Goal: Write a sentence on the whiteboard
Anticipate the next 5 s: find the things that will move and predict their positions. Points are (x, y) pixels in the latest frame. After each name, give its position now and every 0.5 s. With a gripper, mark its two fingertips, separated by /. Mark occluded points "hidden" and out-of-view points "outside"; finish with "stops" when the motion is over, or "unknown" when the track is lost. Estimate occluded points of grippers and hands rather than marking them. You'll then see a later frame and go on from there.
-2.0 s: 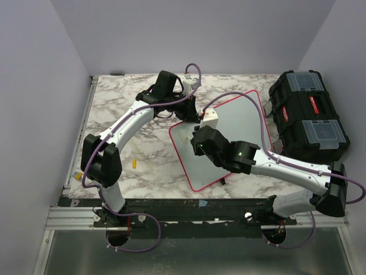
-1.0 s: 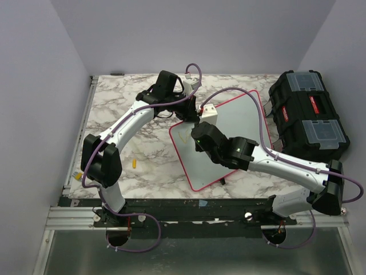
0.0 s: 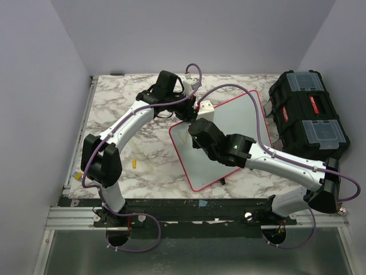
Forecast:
white marker with yellow ink: hidden hidden hidden hidden (201, 138) (202, 139) hidden hidden (212, 131) (209, 132) (206, 133)
robot's right gripper: (193, 132)/(195, 131) (198, 131)/(200, 130) (198, 133)/(200, 132) (198, 132)/(200, 132) (199, 134)/(201, 134) (202, 139)/(204, 138) (201, 136)/(203, 136) (200, 129)/(202, 128) (210, 126)/(211, 126) (209, 131)/(211, 131) (205, 132)/(206, 132)

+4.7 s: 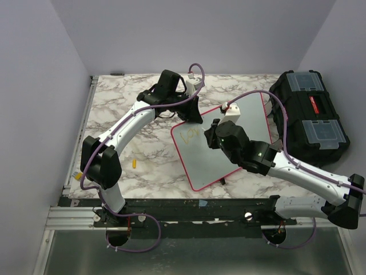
white marker with yellow ink: (207, 132) (205, 133) (205, 133) (208, 132) (207, 131) (206, 131) (205, 132) (206, 135) (207, 137) (217, 131) (227, 125)
robot's right gripper: (206, 132)/(208, 132) (204, 132)/(205, 132) (205, 132)/(206, 132) (208, 131)/(210, 131) (208, 129)/(210, 129) (206, 128)/(207, 128) (204, 131)/(206, 131) (205, 134)/(207, 134) (207, 135)/(209, 135) (211, 135)/(213, 135) (223, 124)/(224, 124)

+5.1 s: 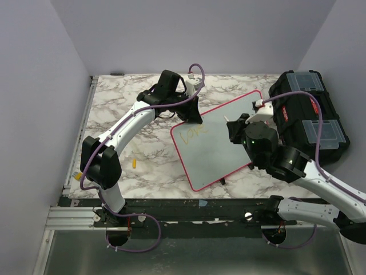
white marker with yellow ink: (230, 123) (230, 127) (230, 132) (229, 134) (226, 137) (218, 142) (208, 148) (207, 153) (209, 156) (204, 162) (202, 158)
robot's right gripper: (229, 122)/(231, 122) (230, 133)/(232, 133) (230, 133)/(231, 133) (227, 134)/(228, 134) (227, 136)/(228, 136) (219, 139)/(221, 138) (206, 146)/(207, 145) (206, 152)/(207, 152) (209, 155)/(210, 155) (203, 162)/(204, 161) (201, 156)/(202, 156)

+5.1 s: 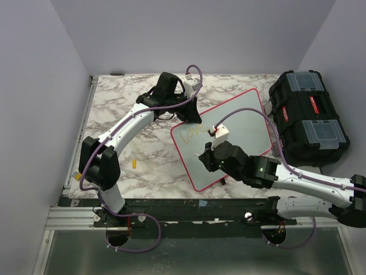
robot's right gripper: (200, 156)/(202, 155) (196, 154)/(197, 154) (196, 154)/(197, 154) (198, 158)/(200, 157) (201, 164)/(203, 164) (202, 162)/(203, 161) (198, 158)/(199, 157) (202, 154)/(204, 154) (205, 158)/(206, 158) (202, 163)/(203, 162) (199, 158)/(200, 157)

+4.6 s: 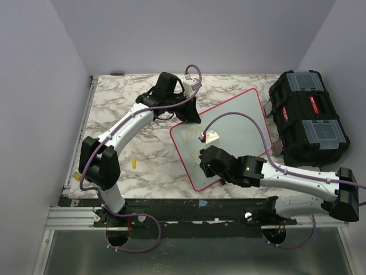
white marker with yellow ink: (204, 164) (204, 150) (206, 147) (207, 152) (208, 154) (209, 155) (208, 155) (207, 153) (208, 154) (210, 156) (207, 153)
robot's right gripper: (202, 163)/(203, 163) (201, 151)/(202, 151) (205, 146)/(206, 145) (207, 152)/(209, 151) (209, 153)/(210, 153) (208, 154)/(209, 154) (207, 155)/(209, 154) (206, 151)/(207, 151) (207, 154)/(209, 153) (209, 158)/(211, 157) (207, 151)/(208, 151)

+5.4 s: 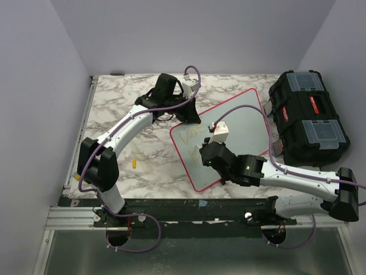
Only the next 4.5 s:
white marker with yellow ink: (202, 150) (206, 149) (210, 147) (212, 146) (209, 148) (210, 150) (210, 153) (211, 155) (211, 153) (212, 148)
robot's right gripper: (202, 149)/(203, 148) (203, 148)/(205, 148) (211, 145)/(213, 145) (212, 146)/(213, 145) (209, 147)/(210, 146) (209, 147)/(210, 147) (210, 153)/(212, 152) (210, 155)/(212, 155) (211, 149)/(212, 149) (211, 147)/(213, 146)

